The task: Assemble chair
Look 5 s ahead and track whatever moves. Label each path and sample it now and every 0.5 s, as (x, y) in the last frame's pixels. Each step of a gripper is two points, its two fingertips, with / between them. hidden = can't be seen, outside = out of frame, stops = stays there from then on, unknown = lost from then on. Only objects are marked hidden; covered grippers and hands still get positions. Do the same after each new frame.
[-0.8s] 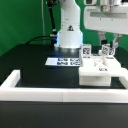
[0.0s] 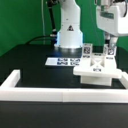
gripper: (108, 45)/(111, 47) (106, 45)/(116, 48) (103, 46)/(123, 49) (101, 48)/(121, 48) (106, 48)/(115, 48) (106, 48)/(115, 48) (106, 48)/(115, 48) (106, 48)/(115, 49) (108, 47)/(114, 49) (109, 47)/(113, 49) (106, 46)/(118, 50)

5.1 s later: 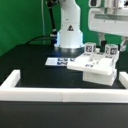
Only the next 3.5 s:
gripper: (105, 46)/(119, 50) (103, 47)/(123, 49) (103, 48)/(124, 49) (106, 48)/(119, 48) (108, 48)/(117, 48) (108, 48)/(117, 49) (108, 48)/(117, 49) (109, 47)/(116, 49)

